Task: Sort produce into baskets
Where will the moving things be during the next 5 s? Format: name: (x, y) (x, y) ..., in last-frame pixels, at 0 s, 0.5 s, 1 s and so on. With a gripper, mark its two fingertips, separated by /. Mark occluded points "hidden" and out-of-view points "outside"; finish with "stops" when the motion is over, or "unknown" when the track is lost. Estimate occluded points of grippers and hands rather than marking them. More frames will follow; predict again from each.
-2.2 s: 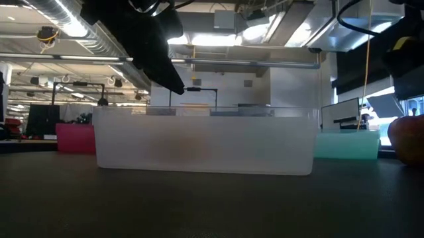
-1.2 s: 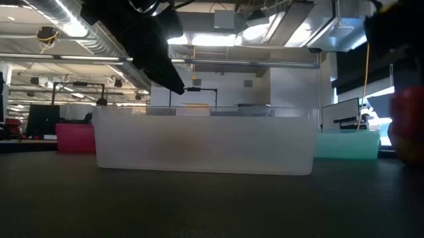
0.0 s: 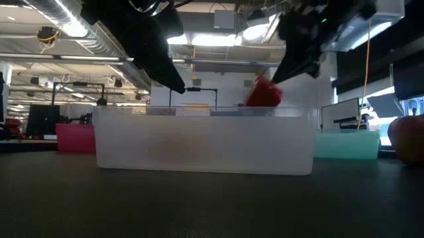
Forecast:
red bell pepper: (263, 97) (244, 119) hidden hidden hidden hidden hidden hidden hidden hidden hidden
left gripper: (182, 94)/(185, 88) (185, 91)/(188, 84) (189, 89)/(191, 81) (189, 89)/(191, 81) (191, 90)/(194, 82) (200, 94)/(207, 87) (208, 99)/(218, 93) (209, 111)/(223, 103) (210, 122)/(228, 114) (213, 124)/(226, 117) (217, 122)/(223, 118)
right gripper: (271, 81)/(275, 84) (244, 105)/(249, 107) (240, 122)/(246, 123) (236, 119)/(244, 121) (237, 116)/(244, 118) (256, 108)/(261, 110) (271, 101)/(274, 103) stops

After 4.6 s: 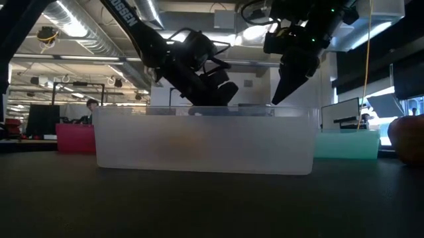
red bell pepper: hidden hidden (211, 105) (182, 87) (160, 96) (155, 114) hidden hidden hidden hidden hidden
left gripper: (214, 124)/(225, 118) (218, 120)/(223, 116) (214, 92)/(218, 88) (186, 74)/(190, 71) (164, 85)/(169, 82) (154, 104)/(159, 101) (148, 112)/(158, 109) (144, 117)/(160, 113) (150, 107)/(163, 105) (168, 92)/(179, 88) (182, 98)/(194, 95)
right gripper: (272, 102)/(275, 104) (272, 103)/(276, 105) (272, 103)/(275, 105) (270, 101)/(273, 104) (270, 101)/(273, 104) (269, 101)/(272, 103) (268, 100)/(271, 103) (267, 100)/(271, 103) (266, 99)/(270, 102) (264, 98)/(268, 100) (261, 96)/(266, 99)

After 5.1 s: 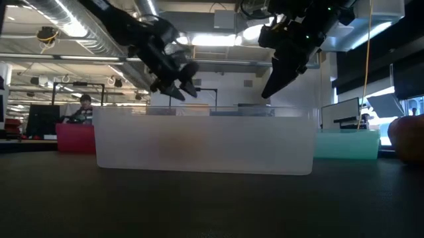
dark avocado: hidden hidden hidden hidden hidden (199, 118) (210, 83) (221, 48) (225, 35) stops
left gripper: (184, 100)/(197, 97) (186, 111)/(198, 108) (189, 121)/(200, 118) (191, 132)/(201, 128) (194, 121)/(203, 118) (198, 110)/(204, 107) (206, 76)/(212, 72) (214, 42)/(220, 37) (217, 28)/(222, 23) stops
right gripper: (261, 96)/(266, 99) (261, 96)/(265, 98) (261, 95)/(265, 98) (260, 95)/(264, 98) (258, 94)/(262, 97) (256, 92)/(260, 95) (250, 63)/(253, 70) (244, 34)/(247, 45) (239, 21)/(243, 34) (236, 18)/(241, 32) (233, 17)/(239, 31)

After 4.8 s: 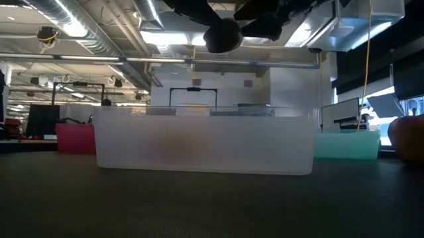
dark avocado: (223, 36) (225, 33) (228, 32) (235, 40) (260, 56) (275, 76) (284, 97) (285, 119) hidden hidden hidden
left gripper: (216, 28)/(222, 23) (218, 25)/(224, 19) (220, 23)/(226, 17) (214, 33)/(220, 25) (197, 65)/(201, 61) (200, 75)/(204, 66) (201, 81)/(205, 69) stops
right gripper: (234, 17)/(240, 32) (232, 18)/(238, 31) (230, 19)/(237, 31) (238, 26)/(244, 36) (265, 45)/(271, 51) (276, 65)/(283, 70) (281, 87)/(290, 90) (280, 115)/(289, 115) (277, 127)/(288, 128) (272, 129)/(289, 130) (272, 125)/(290, 127)

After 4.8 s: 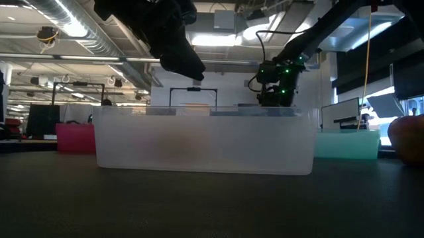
red apple: (413, 140) (413, 140) (413, 140) (413, 140) (413, 140) (413, 140) (413, 140) (413, 140) (413, 140) (412, 140) (393, 131)
right gripper: (270, 129)/(290, 130) (276, 120)/(291, 122) (289, 95)/(297, 97) (314, 72)/(318, 79) (362, 80)/(366, 84) (401, 103)/(407, 107) (408, 113)/(414, 115) (409, 117)/(415, 119) (410, 116)/(416, 117) (410, 116)/(415, 116) (392, 108)/(398, 109)

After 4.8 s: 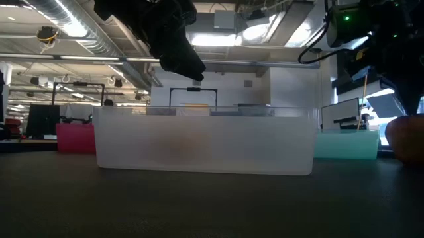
red apple: (411, 139) (367, 118) (324, 97) hidden hidden hidden hidden hidden hidden hidden hidden
left gripper: (201, 81)/(205, 69) (201, 81)/(205, 69) (201, 81)/(205, 69) (201, 81)/(205, 69) (201, 81)/(205, 69) (201, 81)/(205, 69) (201, 81)/(205, 69) (201, 81)/(205, 69) (196, 76)/(199, 63) (189, 70)/(191, 56) (114, 73)/(118, 59)
right gripper: (409, 116)/(414, 116) (368, 97)/(373, 97) (327, 78)/(332, 78) (318, 94)/(323, 94) (308, 110)/(314, 110) (300, 120)/(307, 120) (297, 120)/(306, 121) (296, 120)/(309, 121) (286, 100)/(295, 102) (272, 75)/(277, 79) (262, 67)/(267, 72)

